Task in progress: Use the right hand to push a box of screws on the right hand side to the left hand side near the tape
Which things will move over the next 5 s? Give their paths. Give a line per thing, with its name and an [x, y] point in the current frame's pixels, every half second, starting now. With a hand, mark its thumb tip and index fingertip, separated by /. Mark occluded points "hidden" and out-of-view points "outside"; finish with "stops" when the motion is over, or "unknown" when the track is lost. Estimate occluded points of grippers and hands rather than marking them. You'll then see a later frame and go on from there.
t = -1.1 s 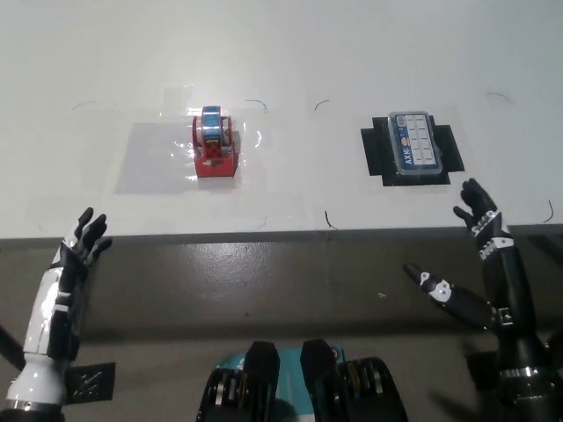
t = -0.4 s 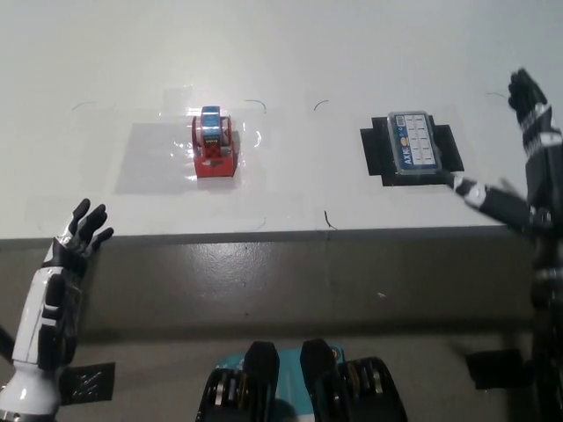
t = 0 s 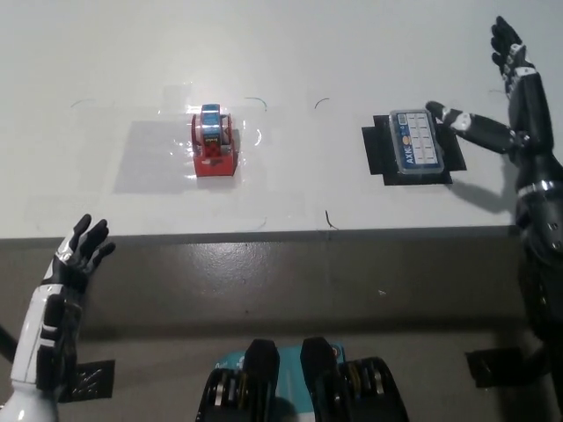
clear plastic screw box with blue label: [414, 143] [414, 143] [414, 143] [411, 142] [407, 142] [382, 145] [337, 149] [296, 159] [270, 164] [261, 165] [261, 165]
left robot hand: [55, 297]/[88, 215] [54, 308]/[89, 222] [50, 315]/[87, 227] [47, 318]/[86, 226] [40, 331]/[83, 234] [37, 332]/[81, 233] [33, 331]/[79, 229] [34, 328]/[80, 224] [36, 319]/[82, 216] [35, 313]/[82, 210] [35, 311]/[82, 209]
right robot hand: [428, 105]/[499, 18] [410, 115]/[466, 59] [417, 127]/[474, 80] [402, 135]/[456, 92] [384, 136]/[435, 96] [354, 134]/[407, 98] [311, 134]/[362, 100] [274, 138]/[325, 109] [260, 124]/[308, 110] [260, 103]/[308, 99] [289, 63]/[347, 54]

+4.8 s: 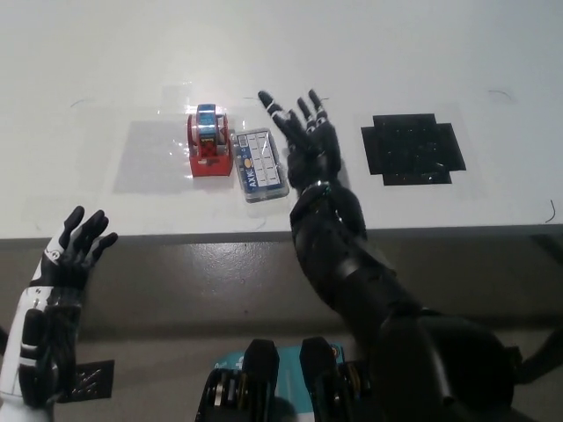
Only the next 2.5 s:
left robot hand: [33, 311]/[81, 207] [36, 311]/[83, 210] [39, 309]/[84, 209] [45, 263]/[85, 179] [47, 244]/[78, 181] [57, 254]/[83, 207]
right robot hand: [260, 93]/[311, 91] [333, 18]/[400, 0] [443, 77]/[525, 47] [478, 245]/[561, 143] [384, 309]/[431, 214] [387, 295]/[443, 212]

